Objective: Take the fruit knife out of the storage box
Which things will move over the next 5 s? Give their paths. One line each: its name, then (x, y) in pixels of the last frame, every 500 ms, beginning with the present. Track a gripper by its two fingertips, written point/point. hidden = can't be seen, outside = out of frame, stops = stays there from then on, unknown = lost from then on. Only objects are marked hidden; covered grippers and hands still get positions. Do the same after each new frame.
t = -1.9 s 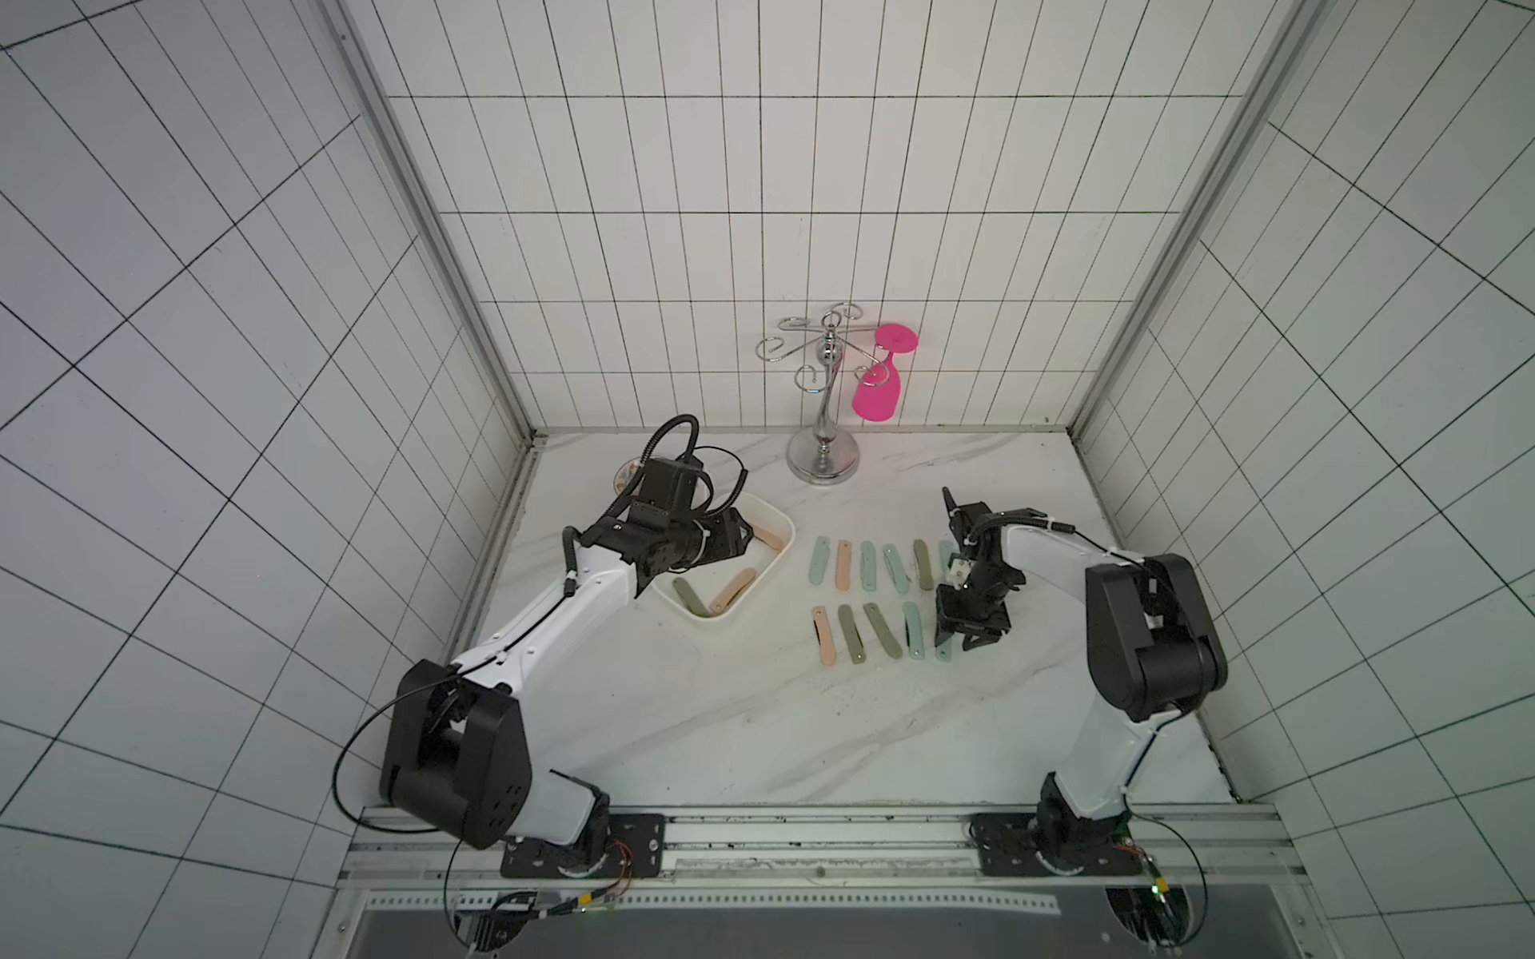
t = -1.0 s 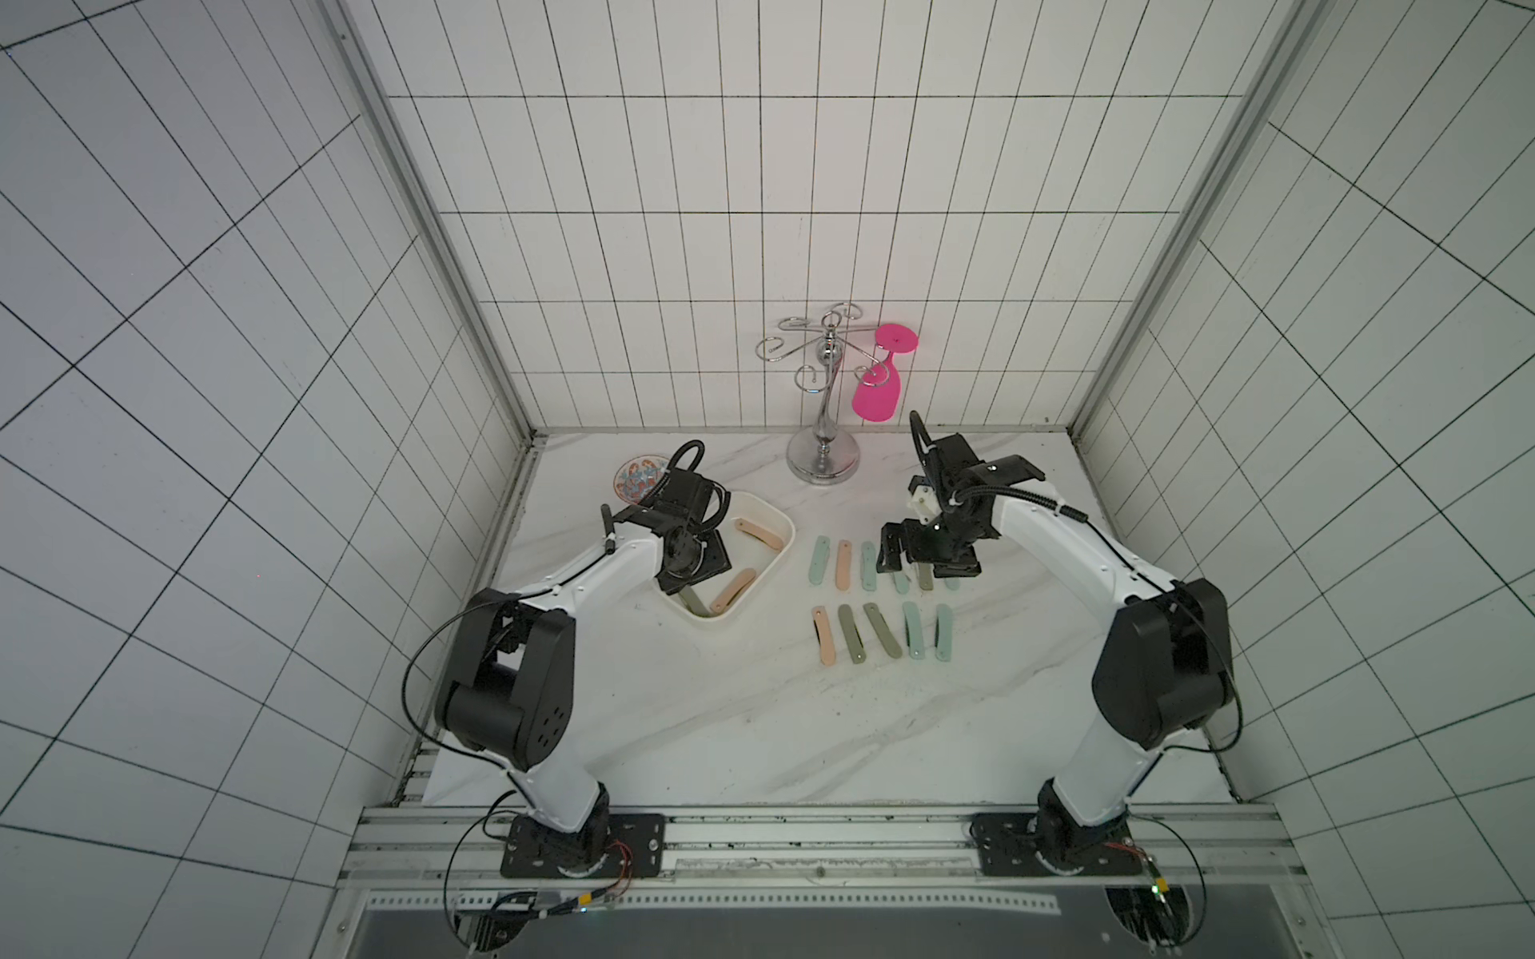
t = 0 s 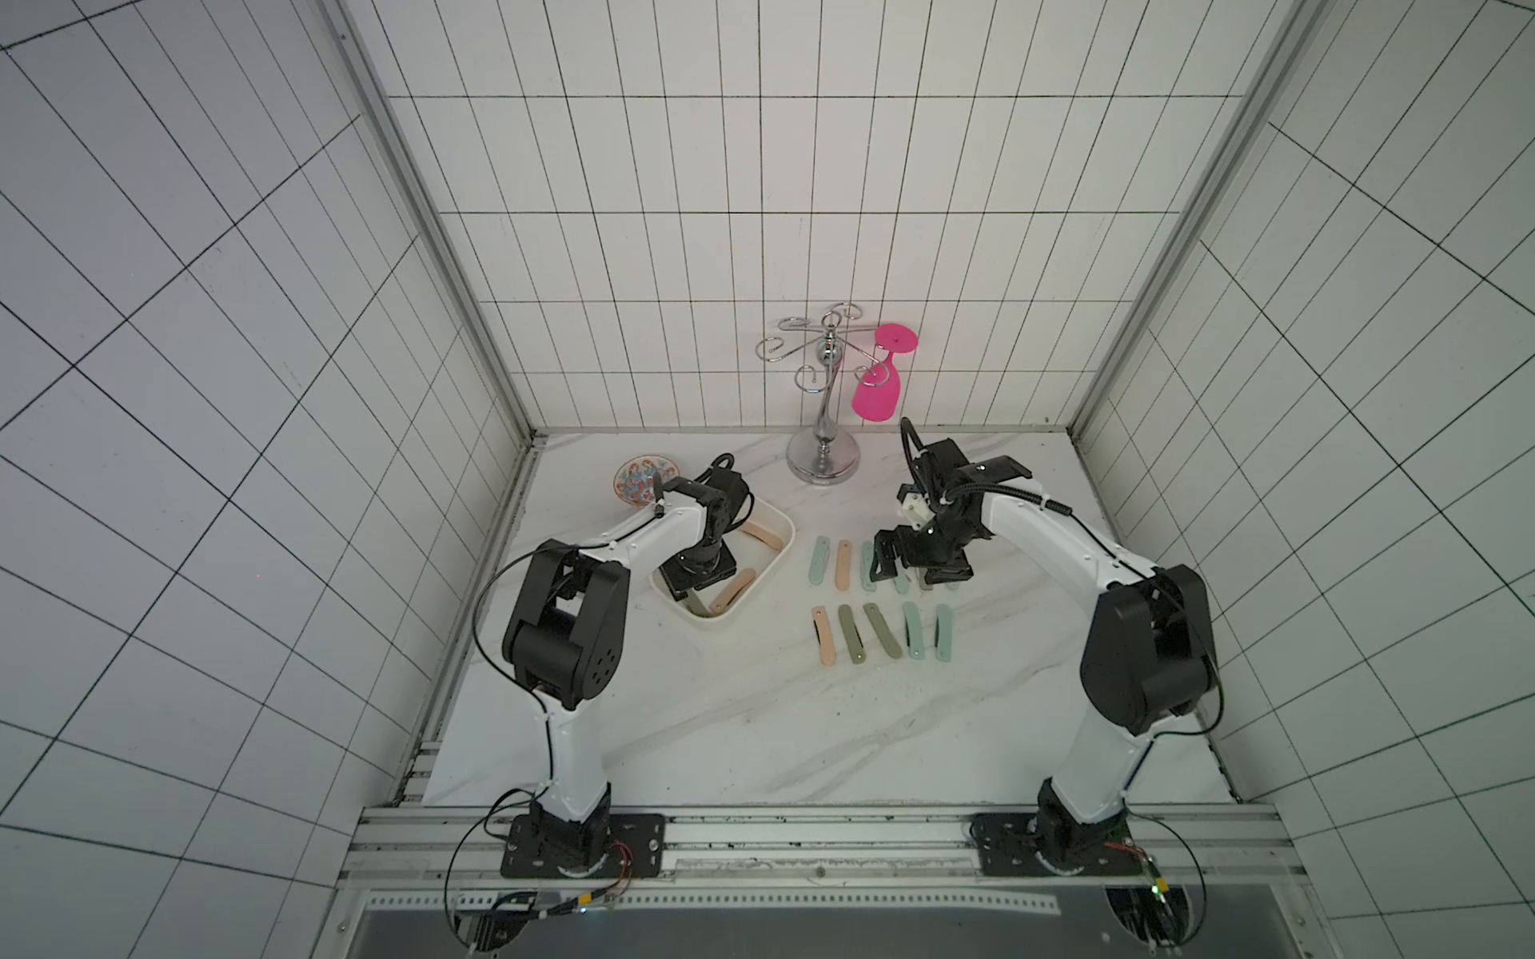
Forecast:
olive green folding fruit knife: (691, 599) (693, 602) (711, 595) (710, 590) (706, 570) (721, 546) (741, 535) (747, 534) (751, 532) (787, 519) (885, 518)
left gripper: (676, 599)/(717, 583) (683, 608)/(710, 596) (699, 598)/(719, 590) (700, 592)/(717, 585) (698, 574)/(715, 567) (715, 551)/(731, 542) (736, 539)/(751, 527) (741, 538)/(756, 525) (741, 539)/(756, 525) (734, 530)/(744, 507) (725, 534)/(735, 510)
right gripper: (873, 578)/(928, 580) (873, 578)/(928, 580) (873, 578)/(928, 580) (866, 576)/(919, 580) (846, 562)/(879, 566) (799, 548)/(817, 554) (760, 542)/(781, 549) (750, 543)/(767, 550) (748, 546)/(756, 551) (784, 535)/(791, 542) (879, 532)/(888, 540)

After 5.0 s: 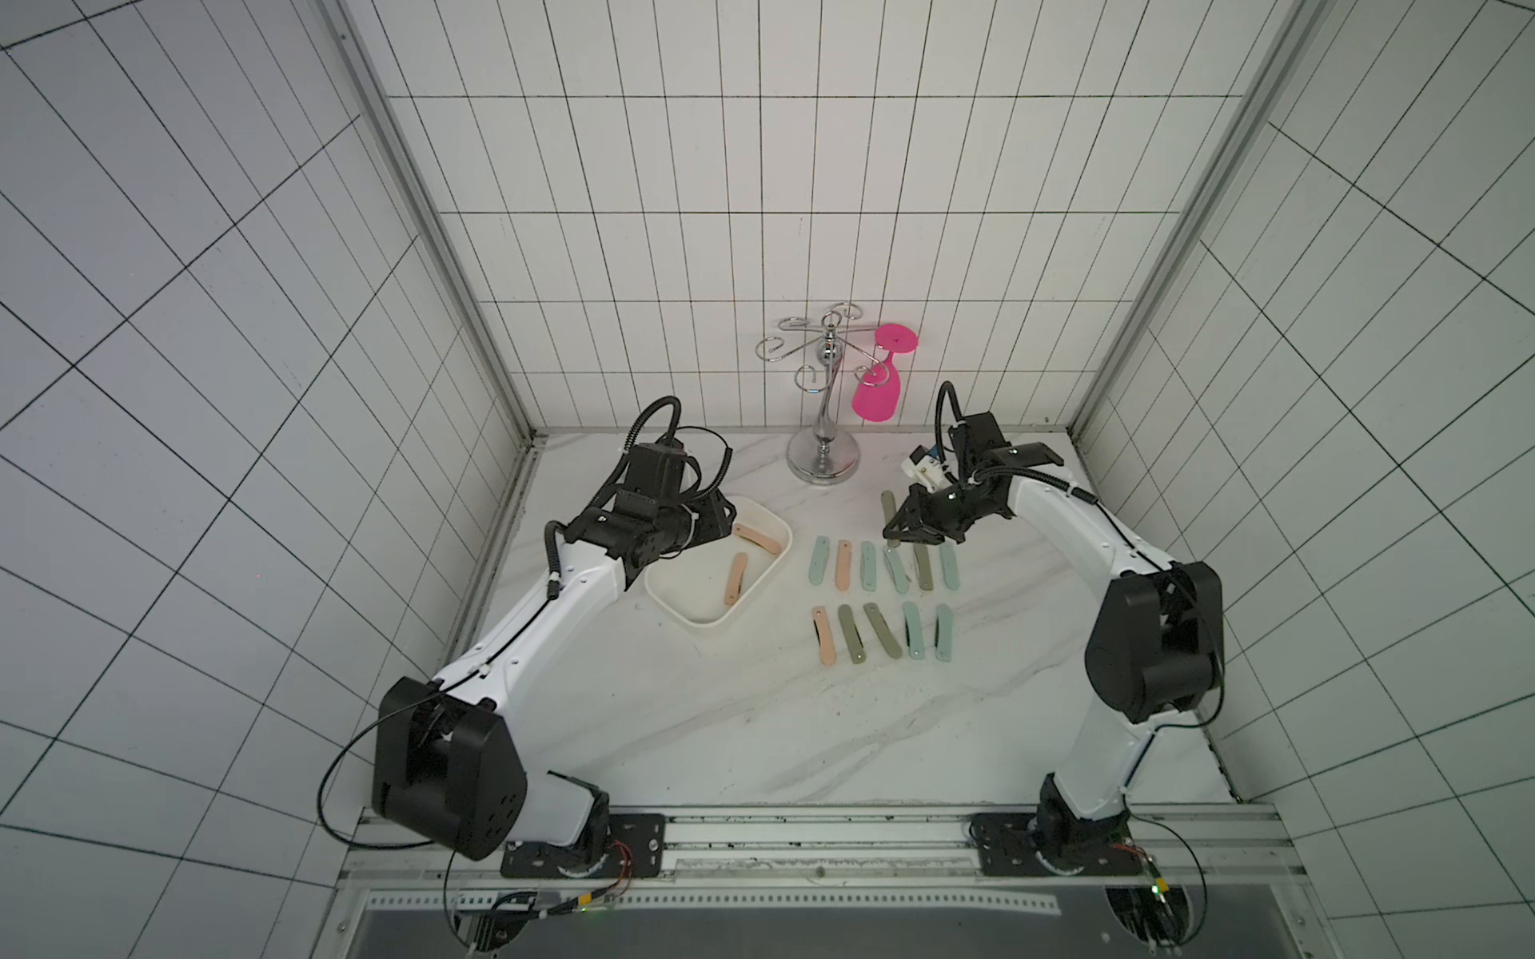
olive green folding fruit knife: (892, 518) (935, 532) (963, 545) (979, 558) stops
left gripper: (724, 535)/(734, 511) (726, 540)/(736, 516) (729, 544)/(738, 521) (732, 547)/(741, 525) (734, 549)/(743, 527) (734, 549)/(744, 527) (734, 549)/(744, 527) (734, 550)/(744, 528) (731, 555)/(743, 535) (719, 575)/(743, 562) (706, 592)/(747, 585)
right gripper: (885, 532)/(895, 539) (926, 544)/(939, 550) (955, 557)/(969, 562) (971, 569)/(986, 574) (971, 574)/(990, 579) (975, 568)/(996, 576) (975, 565)/(997, 573) (972, 563)/(995, 570) (960, 556)/(994, 562) (937, 526)/(987, 536) (913, 522)/(968, 532)

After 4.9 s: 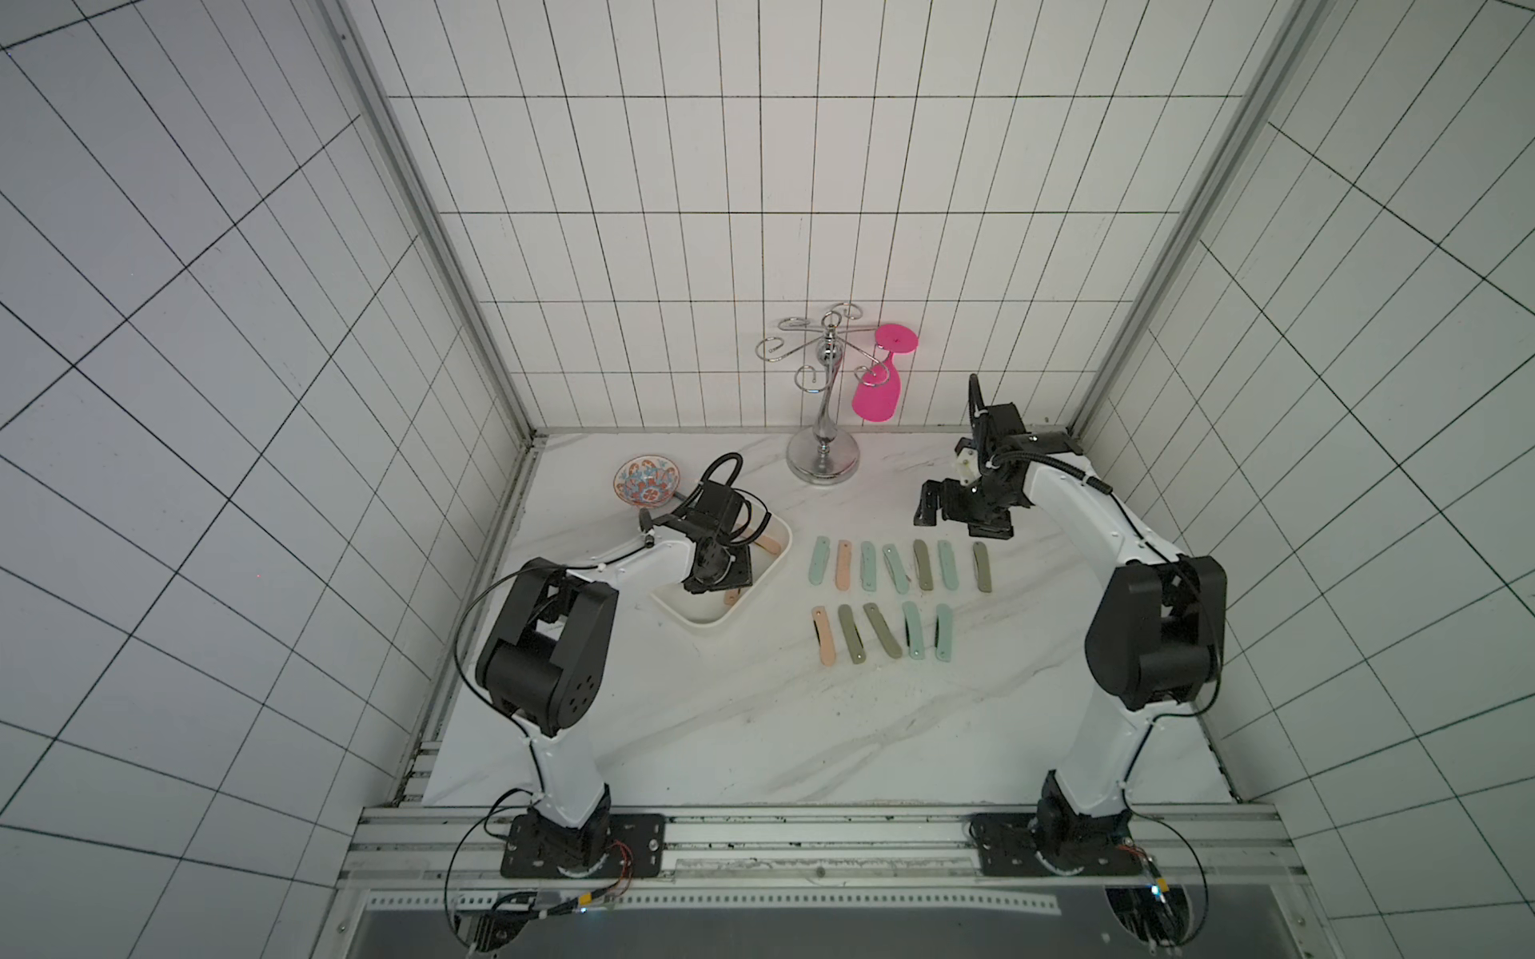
peach folding fruit knife: (736, 578) (732, 577) (727, 576) (722, 575) (735, 562) (747, 554) (754, 554) (757, 554) (782, 544) (883, 571) (976, 620)
left gripper: (705, 592)/(748, 585) (707, 590)/(743, 583) (708, 587)/(737, 582) (710, 585)/(732, 580) (726, 572)/(744, 562) (740, 562)/(755, 550) (747, 562)/(761, 548) (749, 564)/(764, 546) stops
right gripper: (916, 523)/(971, 532) (900, 520)/(952, 530) (884, 518)/(933, 527) (868, 515)/(914, 525) (811, 518)/(846, 528) (767, 523)/(793, 533) (752, 528)/(773, 537) (754, 529)/(768, 537) (777, 519)/(788, 526) (877, 547)/(889, 551) (968, 599)/(980, 599)

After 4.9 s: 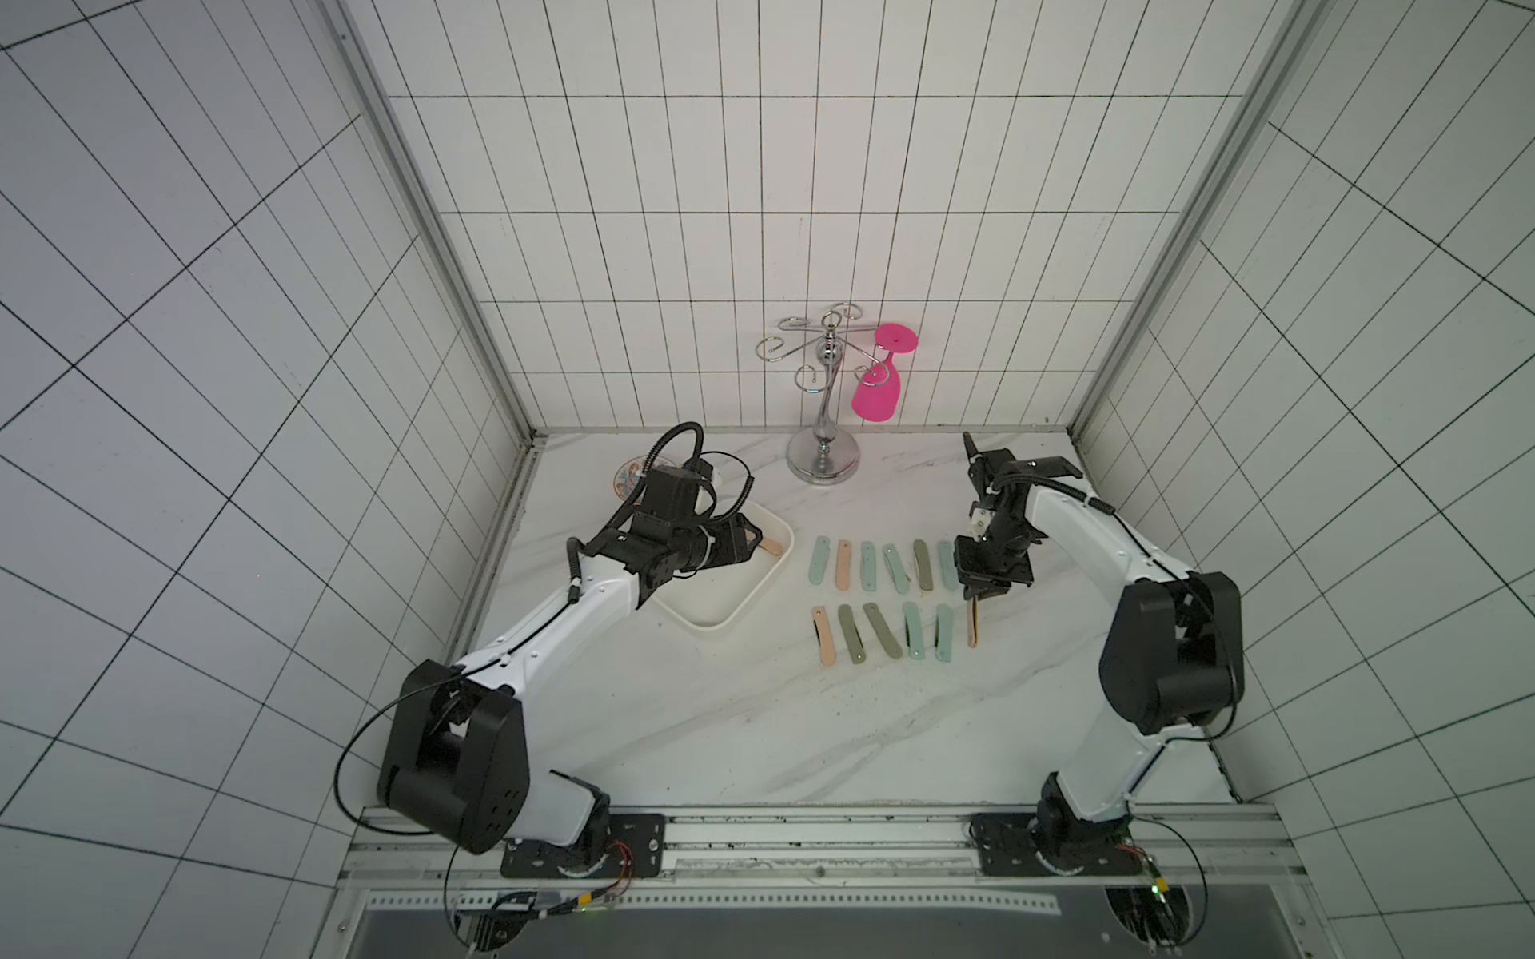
right gripper: (967, 597)/(979, 597) (976, 607)/(988, 607) (974, 611)/(986, 611) (967, 613)/(981, 613) (958, 614)/(980, 614) (952, 601)/(988, 604) (928, 579)/(980, 585) (907, 570)/(964, 577) (895, 569)/(951, 576) stops

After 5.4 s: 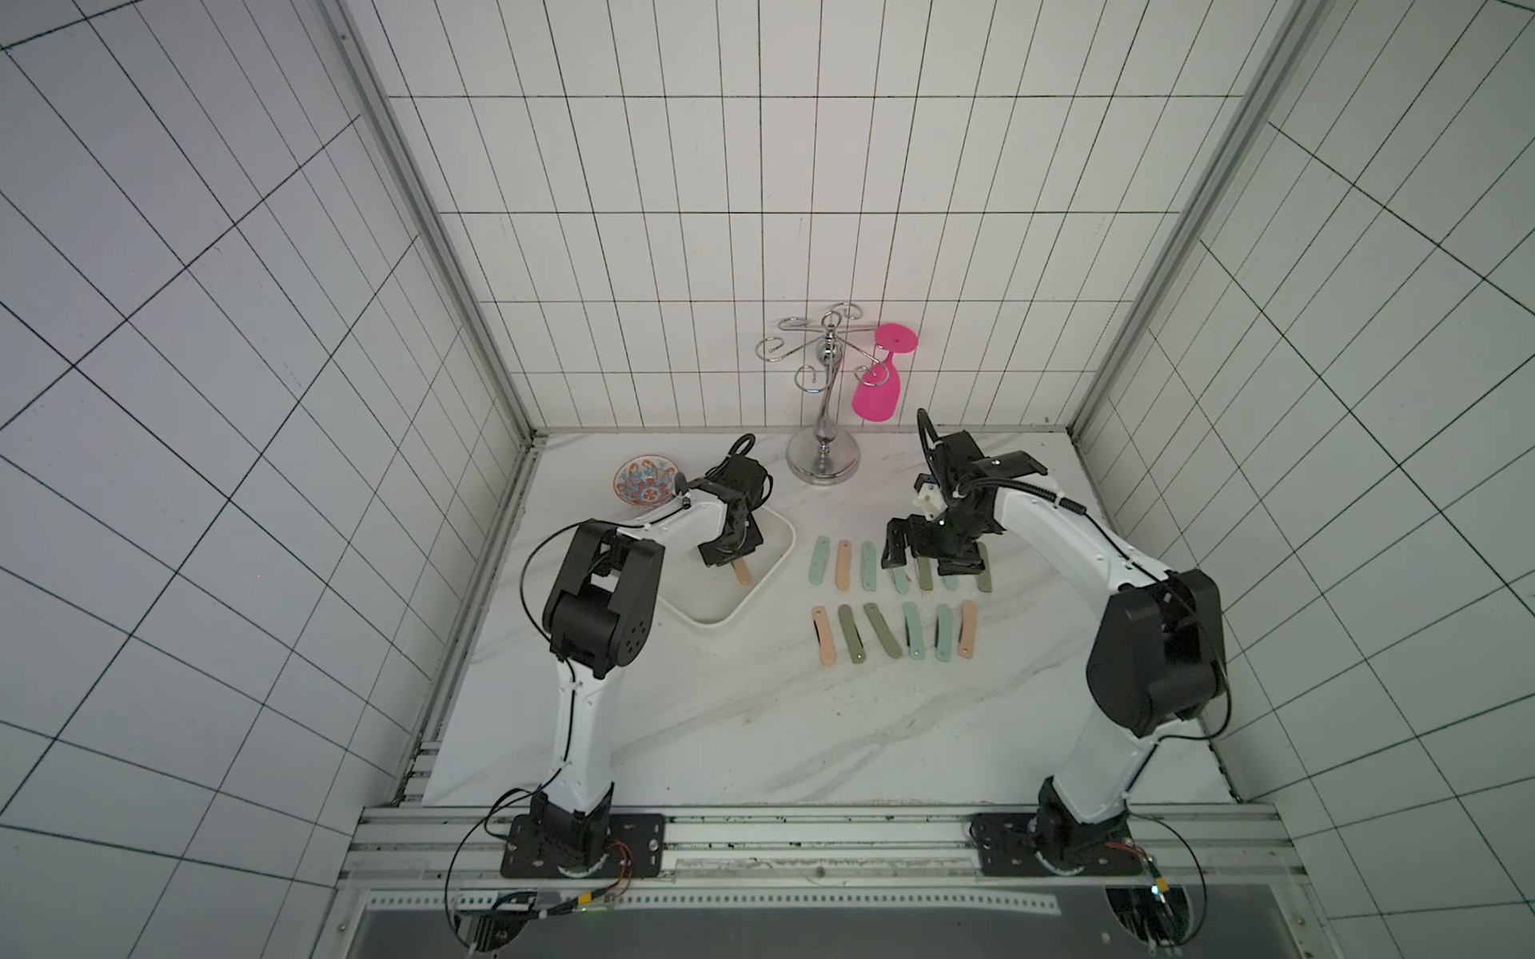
peach folding fruit knife: (736, 566) (734, 571) (736, 547) (767, 549) (765, 543) (751, 547) (751, 548) (745, 552) (734, 559) stops
left gripper: (724, 561)/(741, 554) (722, 568)/(739, 561) (727, 547)/(744, 539) (736, 532)/(751, 523) (728, 544)/(755, 529) (715, 559)/(758, 537) (719, 557)/(760, 540) (725, 560)/(755, 548) (724, 564)/(743, 558) stops
right gripper: (883, 566)/(940, 573) (880, 568)/(935, 575) (863, 559)/(919, 563) (830, 544)/(863, 549) (807, 544)/(845, 548) (796, 547)/(847, 549) (816, 538)/(868, 541) (824, 533)/(874, 538) (820, 536)/(870, 541) (813, 539)/(863, 544) (801, 539)/(832, 549)

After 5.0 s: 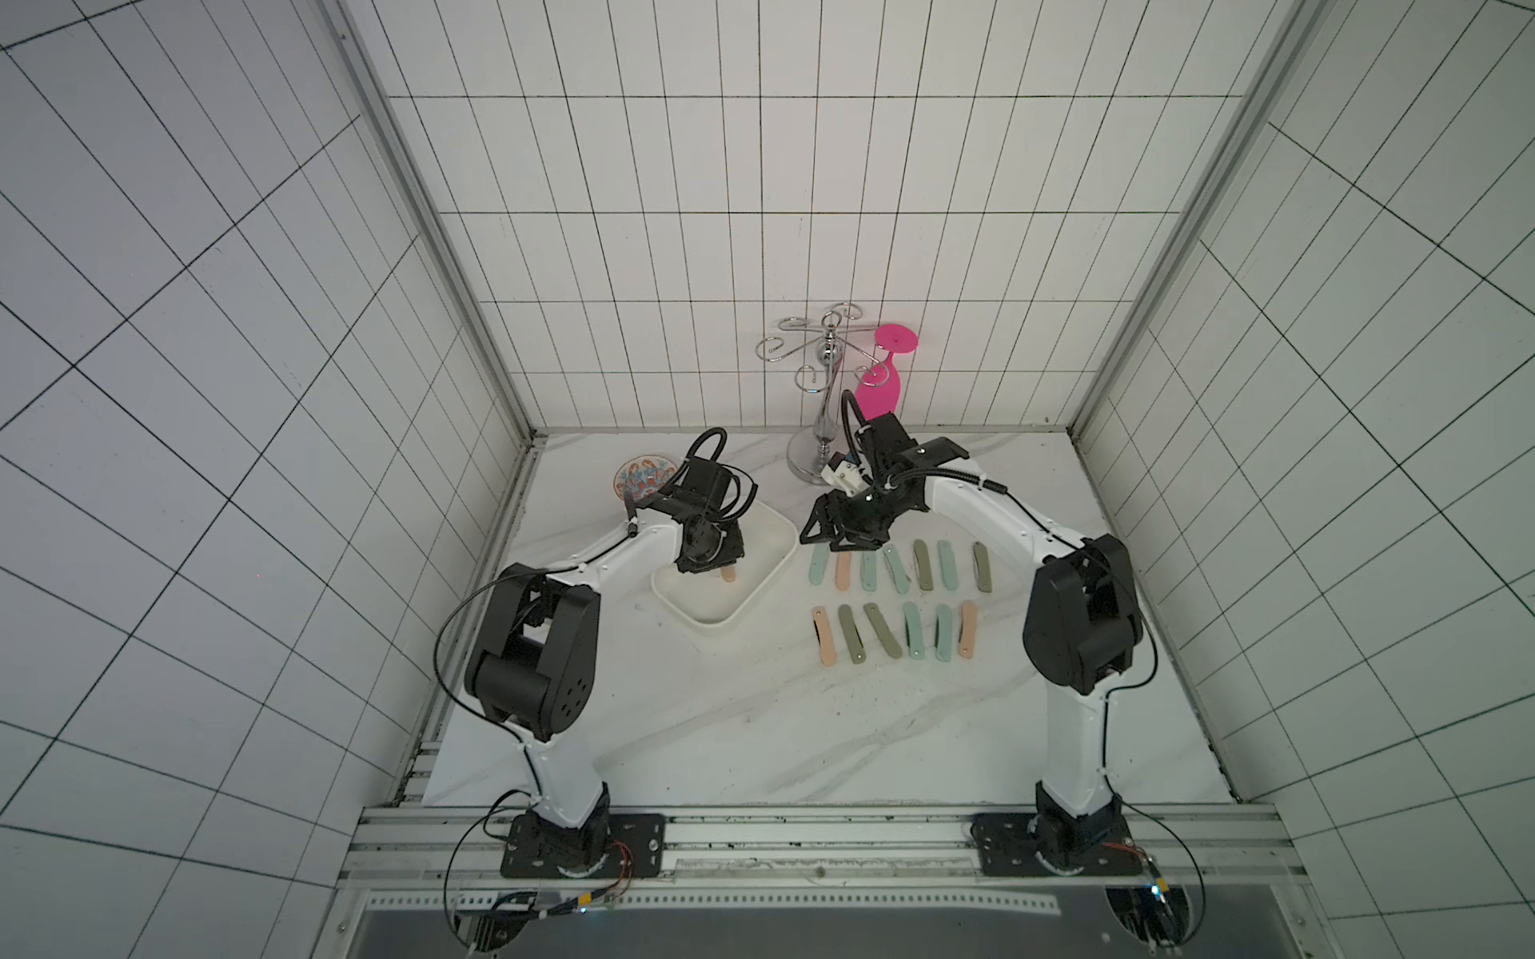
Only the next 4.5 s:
peach folding fruit knife: (724, 556) (738, 549) (747, 550) (752, 551) (752, 550) (754, 549) (759, 549) (845, 544) (954, 590) (1003, 621)
left gripper: (717, 566)/(734, 559) (731, 561)/(745, 553) (740, 561)/(754, 549) (745, 561)/(758, 549) (743, 559)/(756, 546) (743, 557)/(756, 541) (745, 555)/(758, 536) stops
right gripper: (801, 539)/(832, 549) (767, 531)/(794, 541) (752, 518)/(774, 530) (748, 520)/(763, 531) (747, 520)/(757, 528) (748, 520)/(758, 527) (752, 520)/(762, 527) (840, 515)/(851, 520) (948, 565)/(960, 566) (994, 599)/(1006, 597)

